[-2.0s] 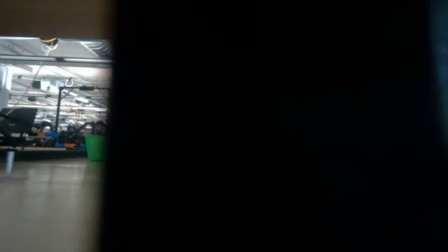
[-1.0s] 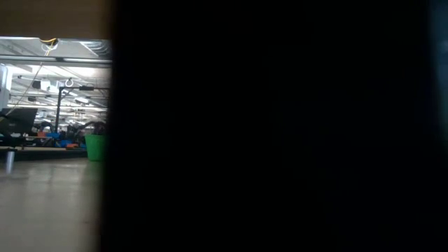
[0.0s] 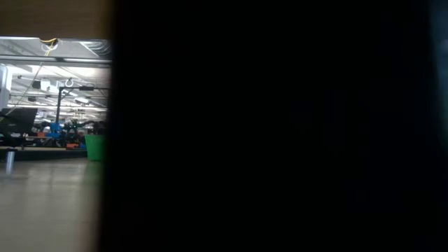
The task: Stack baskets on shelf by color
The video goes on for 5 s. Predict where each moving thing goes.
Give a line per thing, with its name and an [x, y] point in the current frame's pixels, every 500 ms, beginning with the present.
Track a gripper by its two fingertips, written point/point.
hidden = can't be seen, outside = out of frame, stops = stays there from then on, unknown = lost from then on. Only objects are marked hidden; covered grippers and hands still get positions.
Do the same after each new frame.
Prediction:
black robot gripper: outside outside outside outside outside outside outside [112, 119]/[130, 119] [112, 136]/[129, 136] [114, 142]/[125, 142] [114, 142]/[120, 142]

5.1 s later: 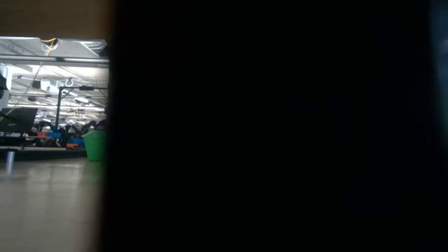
green plastic basket: [104, 146] [99, 147] [101, 87] [102, 39] hidden hidden hidden hidden hidden hidden hidden

